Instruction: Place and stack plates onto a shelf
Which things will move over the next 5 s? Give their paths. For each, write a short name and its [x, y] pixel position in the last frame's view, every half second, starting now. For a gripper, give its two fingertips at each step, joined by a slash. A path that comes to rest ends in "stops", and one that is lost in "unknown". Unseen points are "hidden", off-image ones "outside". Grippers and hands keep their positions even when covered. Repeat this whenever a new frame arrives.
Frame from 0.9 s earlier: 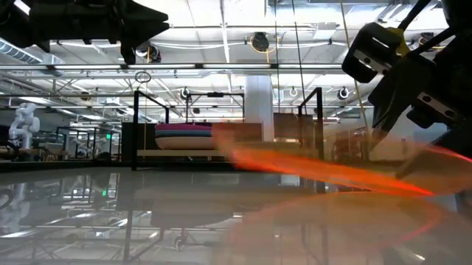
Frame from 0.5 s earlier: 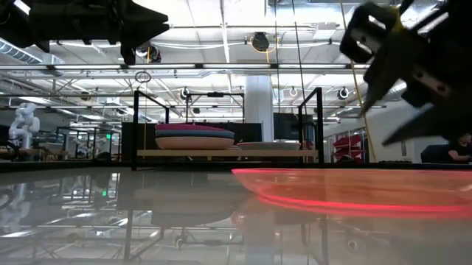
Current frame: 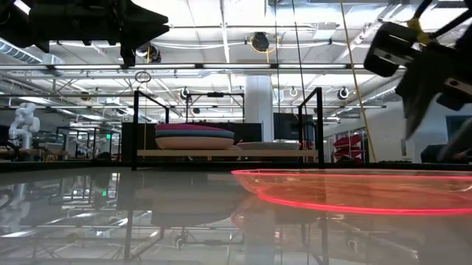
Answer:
translucent orange plate: [367, 191] [367, 192] [327, 153] [288, 114] [257, 88] [265, 115] [270, 135] [269, 144] stops
robot's left gripper: [170, 28]/[169, 20] [170, 28]/[169, 21] [170, 30]/[169, 22] [170, 30]/[169, 23] [170, 30]/[169, 23] [170, 30]/[169, 23] [170, 29]/[168, 23] [170, 29]/[169, 23] [154, 3]/outside [114, 2]/outside [113, 30]/[111, 25]
robot's right gripper: [434, 146]/[406, 133] [439, 184]/[410, 165] [406, 178]/[403, 176] [306, 104]/[306, 104] [264, 87]/[264, 87] [273, 101]/[273, 101] [275, 123]/[275, 123] [272, 120]/[271, 116] [284, 49]/[283, 49] [337, 16]/[337, 16] [349, 30]/[349, 30]

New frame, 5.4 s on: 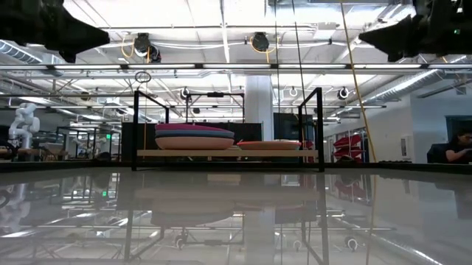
robot's left gripper: [111, 42]/[109, 38] [119, 57]/[117, 53] [122, 69]/[120, 64] stops
robot's right gripper: [360, 34]/[360, 34] [356, 57]/[356, 57] stops

